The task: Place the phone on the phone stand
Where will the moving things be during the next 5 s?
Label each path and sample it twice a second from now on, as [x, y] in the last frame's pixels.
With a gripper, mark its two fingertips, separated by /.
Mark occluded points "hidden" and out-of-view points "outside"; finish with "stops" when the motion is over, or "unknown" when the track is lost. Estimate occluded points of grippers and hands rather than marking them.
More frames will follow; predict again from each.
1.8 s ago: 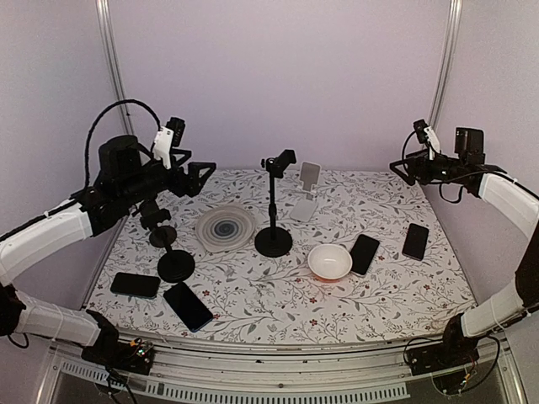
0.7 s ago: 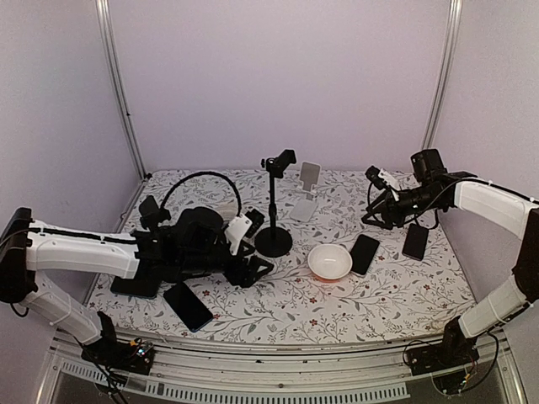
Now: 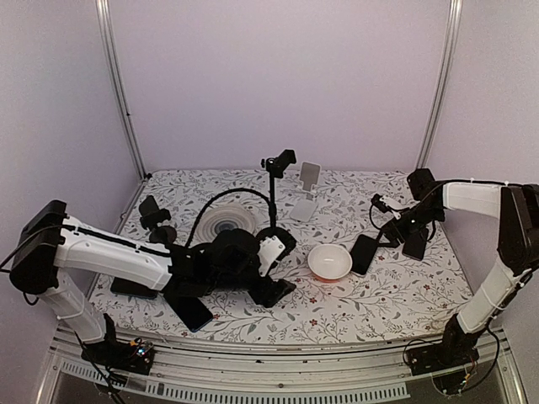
black phone with silver edge: [363, 254] [363, 254] [363, 254] [363, 254] [363, 245] [363, 235] [363, 231] [363, 231] [363, 231] [363, 231] [367, 228]
robot's left gripper: [276, 266]/[294, 288] [278, 267]/[297, 291] [278, 268]/[296, 290] [279, 268]/[294, 288] [278, 267]/[294, 287] [274, 264]/[292, 283] [261, 254]/[285, 271] [250, 246]/[281, 261] stops
robot's right gripper: [376, 244]/[386, 235] [375, 247]/[383, 240] [365, 258]/[366, 257] [360, 275]/[360, 275] [360, 278]/[360, 277] [371, 264]/[371, 263] [378, 241]/[393, 233] [360, 228]/[379, 217] [353, 235]/[374, 221] [353, 241]/[374, 224] [363, 238]/[385, 225]

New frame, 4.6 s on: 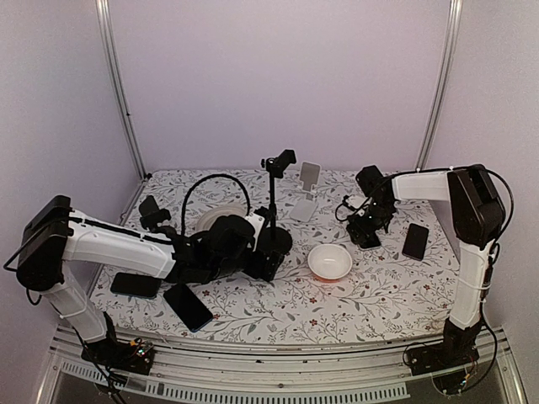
black phone with silver edge: [363, 231] [368, 227] [370, 226] [372, 227] [374, 207] [369, 203] [367, 201] [366, 200] [371, 204] [361, 217] [344, 220]
robot's left gripper: [251, 243]/[282, 257] [252, 243]/[282, 258] [252, 244]/[282, 259] [252, 241]/[283, 255] [272, 228]/[303, 242] [324, 207]/[354, 216] [344, 202]/[366, 207] [357, 200]/[364, 200] [360, 200]/[364, 201] [351, 212]/[353, 214] [328, 220]/[330, 222]
robot's right gripper: [355, 241]/[376, 224] [366, 238]/[387, 225] [366, 236]/[384, 227] [368, 236]/[385, 228] [371, 216]/[387, 207] [370, 221]/[381, 205] [368, 220]/[378, 203] [367, 219]/[377, 202] [363, 222]/[376, 200] [371, 210]/[375, 188] [361, 212]/[353, 197]

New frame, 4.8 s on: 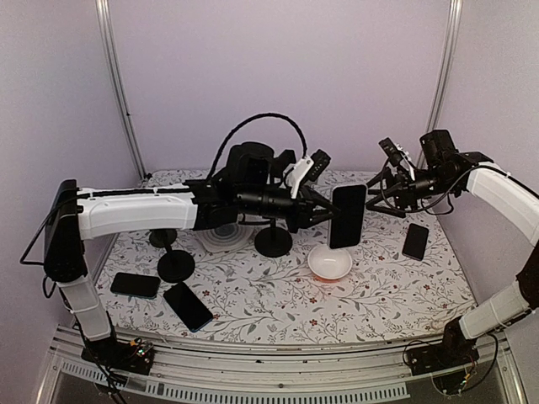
black phone with silver edge: [347, 216] [339, 227] [335, 233] [337, 205] [329, 173] [319, 160] [315, 161] [313, 165] stops
robot's left gripper: [336, 210]/[338, 212] [327, 224]/[328, 226] [322, 209]/[330, 226] [305, 212]/[318, 235] [282, 219]/[297, 247] [257, 209]/[282, 231] [244, 204]/[273, 222] [243, 203]/[272, 221] [243, 203]/[272, 221] [242, 207]/[271, 224] [242, 208]/[271, 225]
robot's right gripper: [368, 206]/[363, 191] [351, 217]/[345, 207] [345, 216]/[344, 214] [347, 192]/[346, 191] [337, 156]/[338, 155] [327, 145]/[328, 144] [322, 152]/[323, 151] [320, 153]/[322, 151] [317, 158]/[318, 157] [315, 157]/[319, 154] [312, 158]/[323, 150]

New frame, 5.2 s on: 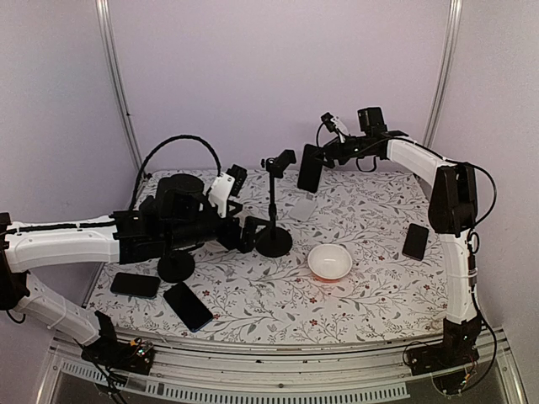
black phone with pink edge: [415, 242] [415, 242] [415, 242] [415, 242] [414, 241] [410, 240] [400, 243] [397, 244] [400, 240] [394, 228] [382, 227]
robot's left gripper: [242, 208]/[271, 225] [239, 208]/[269, 224] [239, 213]/[270, 229] [252, 229]/[280, 246] [253, 230]/[280, 248] [252, 230]/[279, 248] [252, 230]/[279, 248] [252, 230]/[279, 248] [253, 230]/[280, 247] [300, 227]/[327, 246] [343, 218]/[367, 226]
robot's right gripper: [312, 158]/[324, 149] [320, 149]/[335, 138] [370, 180]/[389, 168] [411, 236]/[434, 231] [411, 240]/[433, 240] [398, 231]/[417, 231] [388, 247]/[409, 237] [392, 251]/[409, 242] [396, 249]/[413, 240] [387, 232]/[401, 222] [379, 237]/[389, 221]

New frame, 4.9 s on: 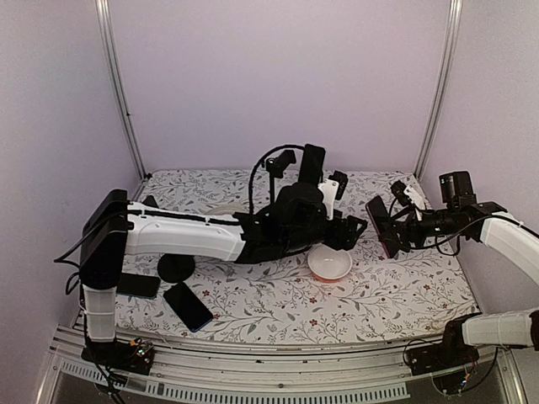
black phone with pink edge: [383, 226] [374, 228] [370, 238] [351, 247] [336, 253] [332, 255] stops
tall black phone stand with round base: [274, 206] [274, 206] [274, 206] [274, 206] [274, 206] [274, 206] [274, 206] [272, 207] [270, 208] [268, 209] [284, 210]
robot's left gripper: [341, 215]/[366, 225] [364, 223]/[373, 224] [369, 234]/[370, 235] [345, 241]/[346, 243] [330, 241]/[334, 246] [284, 205]/[304, 219] [255, 168]/[280, 171] [261, 165]/[283, 167] [260, 172]/[274, 172] [262, 171]/[270, 171] [280, 171]/[287, 174]
robot's right gripper: [380, 237]/[390, 221] [373, 239]/[382, 221] [374, 243]/[381, 218] [371, 241]/[362, 222] [350, 235]/[349, 233] [344, 235]/[343, 233] stops

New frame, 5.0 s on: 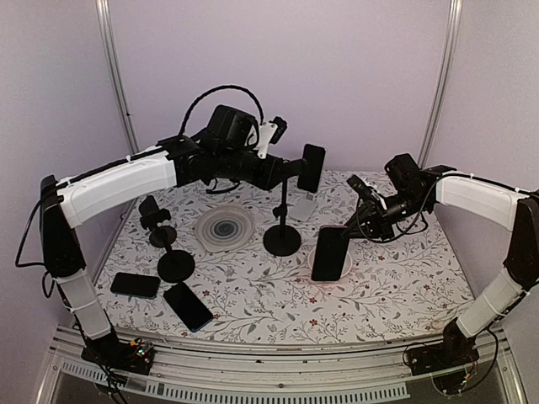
black phone with pink edge: [330, 252] [330, 252] [330, 252] [329, 247] [325, 224] [309, 219] [300, 220] [299, 221] [294, 221] [275, 211] [270, 216]
tall black phone stand with round base: [284, 210] [296, 202] [295, 203] stops
robot's left gripper: [280, 171]/[287, 174] [294, 162]/[300, 164] [294, 160]/[300, 162] [292, 162]/[300, 165] [266, 153]/[283, 165] [294, 196]/[303, 212] [302, 211]/[306, 219] [304, 215]/[305, 217] [298, 214]/[298, 216] [277, 203]/[278, 204] [272, 209]/[272, 211]
robot's right gripper: [343, 235]/[342, 233] [343, 235]/[342, 232] [343, 234]/[342, 232] [343, 234]/[342, 232] [340, 201]/[339, 199] [315, 202]/[314, 200] [311, 199]/[310, 196] [313, 203]/[308, 192] [327, 164]/[325, 150] [317, 165]/[319, 156] [314, 168]/[314, 160]

